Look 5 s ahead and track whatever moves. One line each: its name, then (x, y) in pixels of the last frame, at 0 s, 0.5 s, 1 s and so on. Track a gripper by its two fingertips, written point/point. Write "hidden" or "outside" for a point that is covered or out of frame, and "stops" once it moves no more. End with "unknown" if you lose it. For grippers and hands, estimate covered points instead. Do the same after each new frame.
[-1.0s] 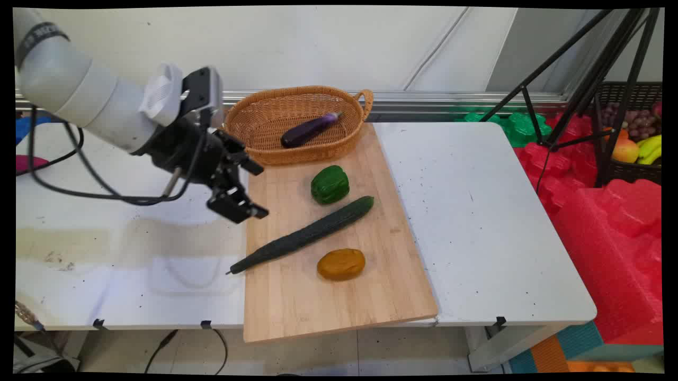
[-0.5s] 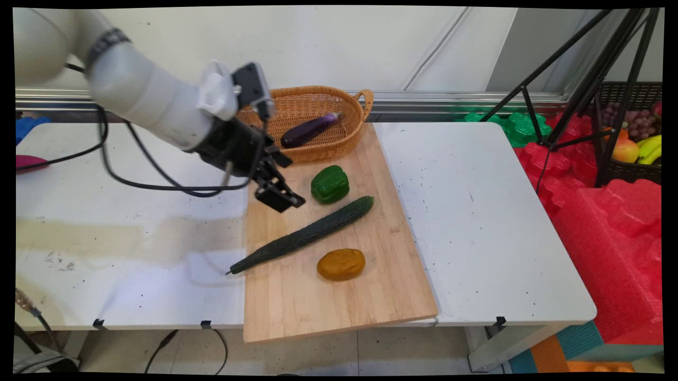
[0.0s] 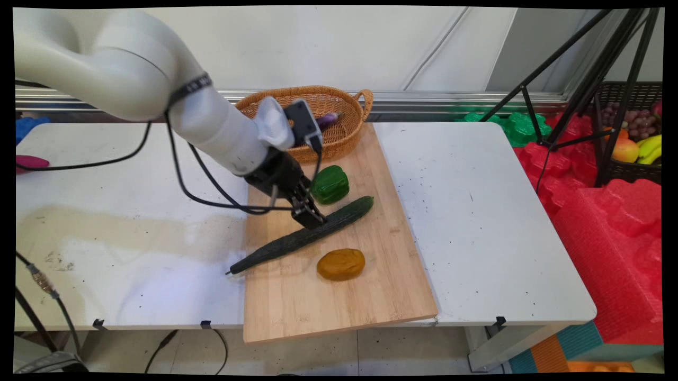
dark green cucumber: (304, 236) (304, 236) (304, 236) (304, 231) (305, 206) (308, 141) (304, 99) (293, 79) (286, 78) (281, 93) (278, 103)
robot gripper: (321, 223)/(310, 188) (323, 237)/(310, 202) (326, 248)/(311, 214) (322, 231)/(315, 217) (323, 206)/(316, 192) (325, 139)/(316, 126) (320, 97)/(310, 85) (309, 76)/(299, 66) (303, 74)/(292, 65) (300, 89)/(290, 79) (299, 97)/(289, 88)

